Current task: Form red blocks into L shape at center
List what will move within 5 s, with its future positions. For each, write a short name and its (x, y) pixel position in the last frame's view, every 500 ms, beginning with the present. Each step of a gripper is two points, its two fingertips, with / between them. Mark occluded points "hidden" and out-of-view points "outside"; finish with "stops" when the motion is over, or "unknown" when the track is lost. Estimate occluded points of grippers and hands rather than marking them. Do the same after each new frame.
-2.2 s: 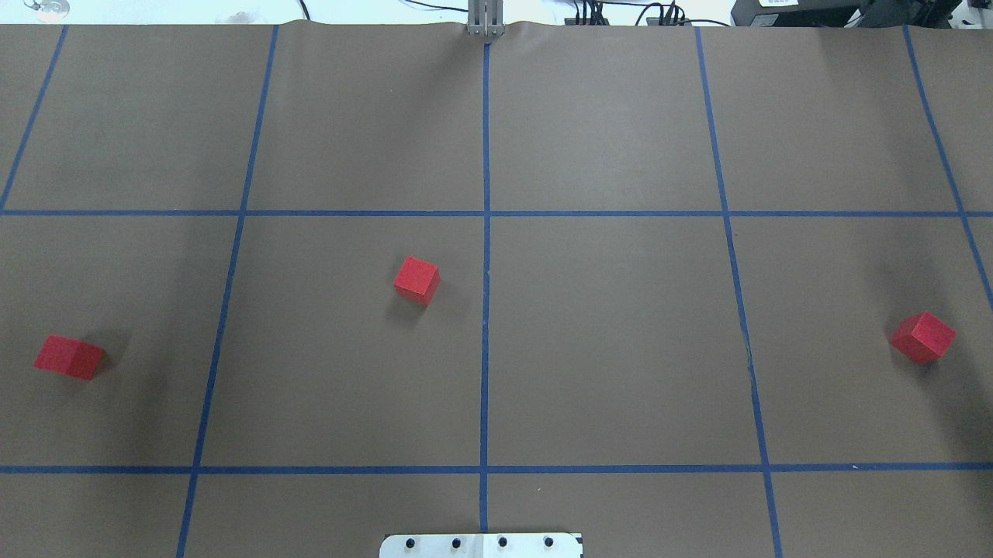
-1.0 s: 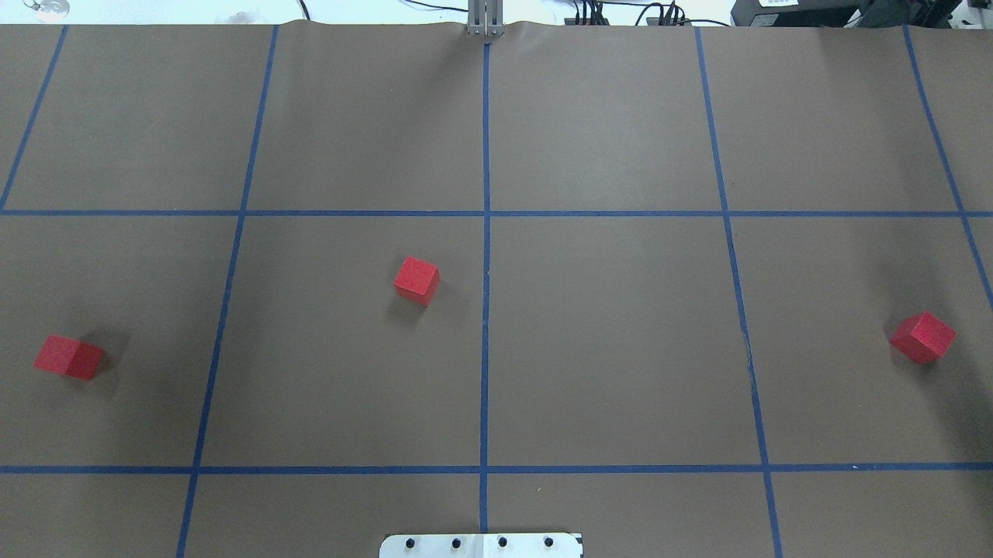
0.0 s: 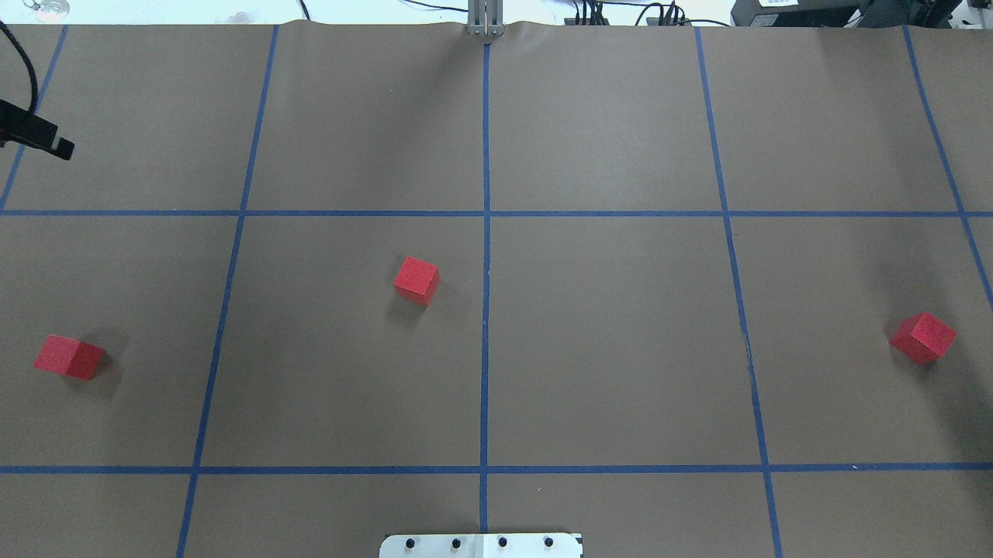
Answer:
red block: (416, 281) (416, 281) (416, 281) (416, 281) (416, 281) (416, 281) (416, 281) (417, 281) (428, 278) (461, 260) (496, 246)
robot's left gripper: (11, 141)/(71, 154) (182, 194)/(244, 203) (302, 228)/(363, 236) (360, 238)/(419, 245) (378, 250)/(434, 258) (381, 254)/(436, 262) (393, 267)/(448, 275) (393, 272)/(447, 281) (414, 272)/(446, 276) (442, 252)/(475, 253) (482, 239)/(515, 236)

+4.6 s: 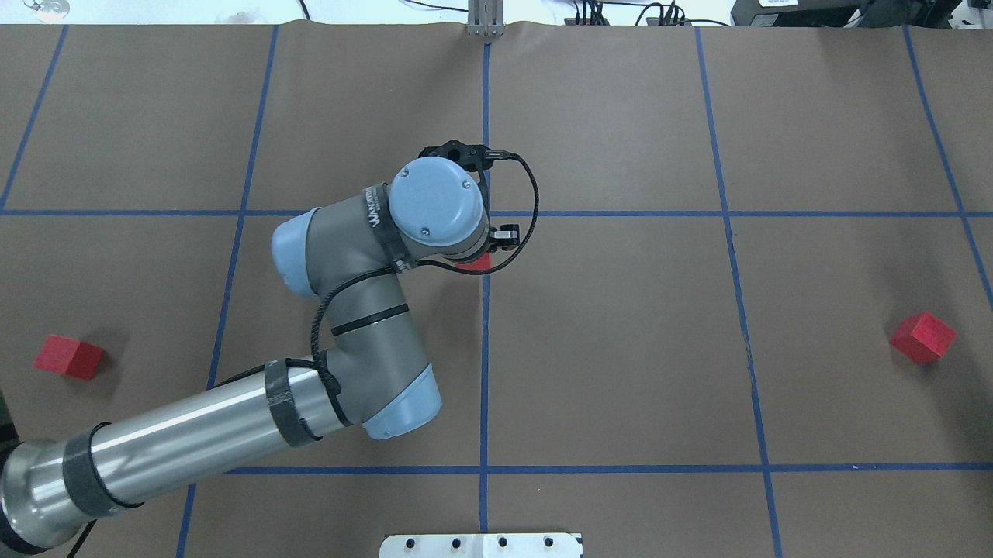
red block: (473, 253) (498, 245) (492, 243) (487, 243) stops
robot's left gripper: (455, 247)/(489, 246) (483, 237)/(516, 235) (476, 235)/(508, 235) (473, 237)/(505, 236) (465, 237)/(497, 237) (456, 224)/(511, 222) (439, 179)/(498, 174) (348, 140)/(410, 127) (315, 138)/(376, 124) (309, 143)/(370, 129) (309, 145)/(369, 131)
robot's right gripper: outside outside outside outside outside outside outside (960, 247)/outside (931, 292)/(969, 263) (913, 316)/(949, 285) (912, 332)/(948, 302)

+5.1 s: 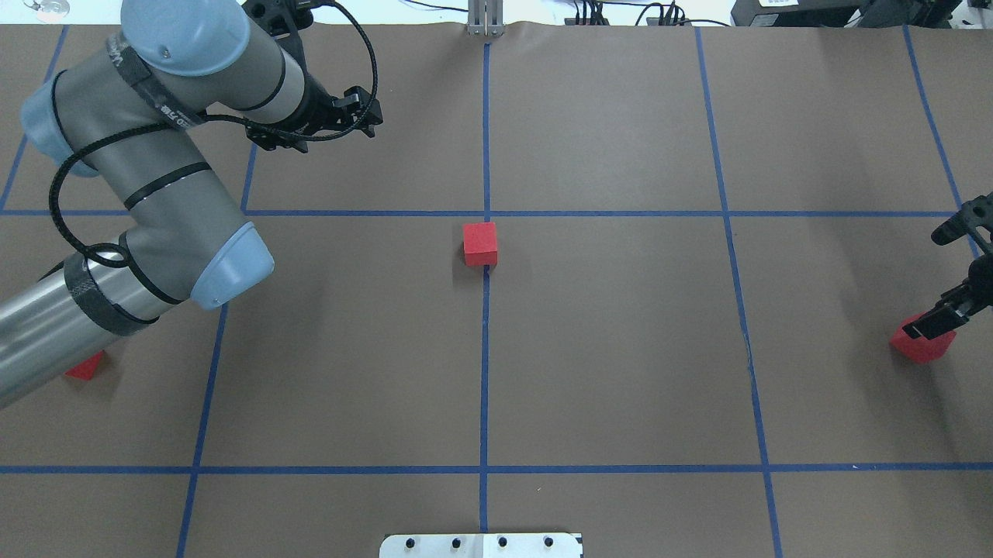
red block: (922, 338) (920, 337) (920, 336) (915, 332) (901, 320) (782, 257) (617, 273) (548, 278) (485, 274) stops
robot's left gripper: (309, 145)/(369, 132) (309, 148)/(370, 134) (308, 151)/(368, 138) (304, 154)/(364, 141) (281, 151)/(343, 141) (184, 147)/(247, 149) (104, 139)/(169, 148) (63, 137)/(129, 146) stops
robot's right gripper: (912, 335)/(948, 304) (913, 352)/(948, 321) (916, 355)/(950, 325) (918, 348)/(939, 330) (887, 325)/(908, 308) (792, 262)/(819, 251) (601, 283)/(636, 277) (496, 293)/(533, 290) (466, 284)/(500, 284) stops

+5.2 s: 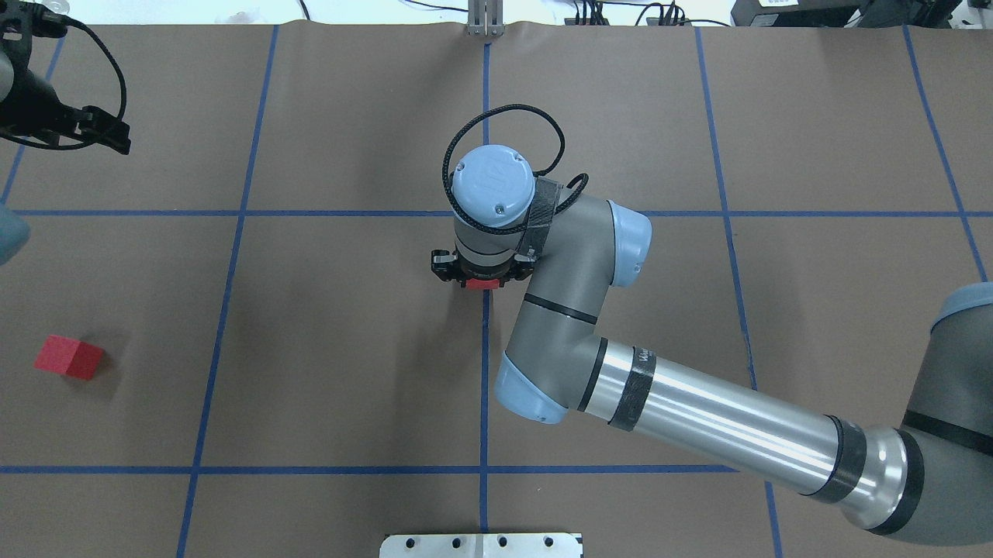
robot's left gripper: (60, 139)/(126, 148) (62, 140)/(127, 149) (61, 139)/(126, 148) (60, 140)/(125, 149) (62, 140)/(126, 149) (50, 154)/(114, 162) (6, 207)/(69, 211) (17, 267)/(76, 265) (26, 307)/(86, 307) (31, 325)/(90, 327) (27, 340)/(87, 343)
robot's right gripper: (468, 281)/(501, 280) (472, 283)/(504, 282) (475, 283)/(507, 282) (471, 281)/(508, 280) (461, 275)/(513, 273) (462, 238)/(521, 239) (525, 190)/(584, 195) (638, 165)/(696, 163) (681, 168)/(738, 162) stops

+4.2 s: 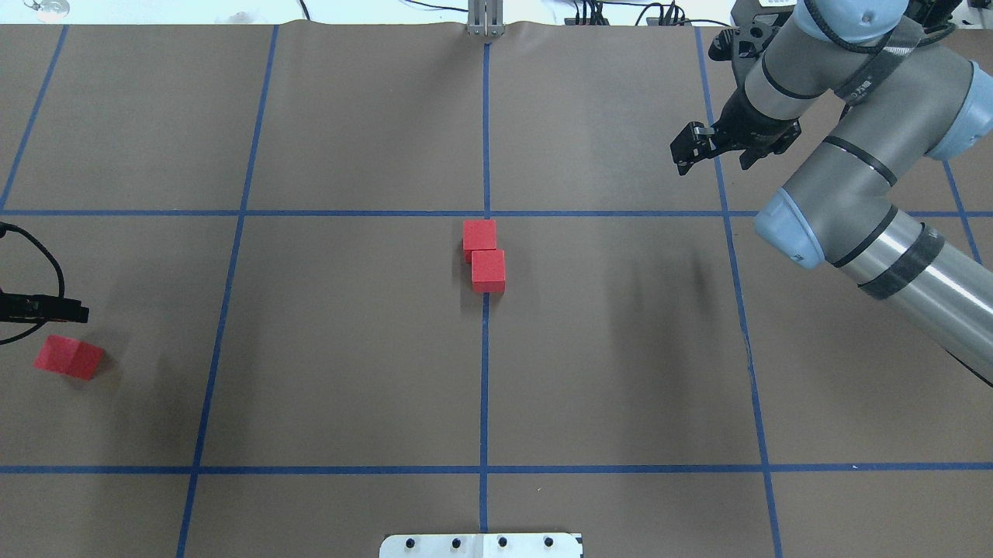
red block: (68, 357) (68, 357) (68, 357) (68, 357) (68, 357) (68, 357) (68, 357) (80, 349) (154, 306) (232, 266) (298, 238)
robot's left gripper: (27, 315)/(86, 315) (30, 332)/(89, 335) (29, 346)/(89, 349) (33, 354)/(92, 358) (33, 352)/(92, 357) (39, 350)/(93, 355) (55, 350)/(92, 353) (68, 342)/(103, 344) (128, 306)/(162, 296) (220, 264)/(247, 240) (302, 242)/(320, 213)
robot's right gripper: (683, 169)/(740, 163) (684, 170)/(742, 164) (686, 171)/(743, 165) (686, 172)/(743, 166) (685, 172)/(742, 167) (684, 174)/(741, 168) (684, 174)/(741, 169) (683, 175)/(740, 169) (683, 176)/(740, 170) (690, 179)/(746, 173) (702, 187)/(758, 179)

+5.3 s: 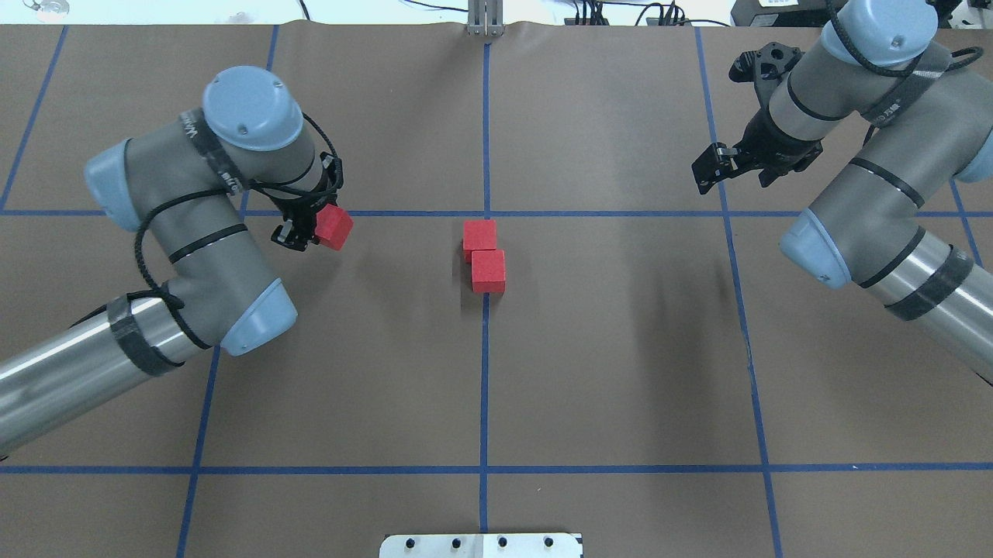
red block: (330, 226) (379, 225) (416, 226) (426, 231) (438, 238) (444, 241) (445, 241) stops
robot's left gripper: (341, 237)/(355, 208) (385, 238)/(392, 208) (410, 239)/(414, 209) (419, 244)/(422, 215) (429, 251)/(431, 222) (435, 262)/(436, 233) (436, 260)/(437, 230) (440, 256)/(442, 227) stops
robot's right gripper: (708, 191)/(765, 184) (715, 197)/(772, 189) (724, 204)/(781, 196) (723, 206)/(781, 198) stops

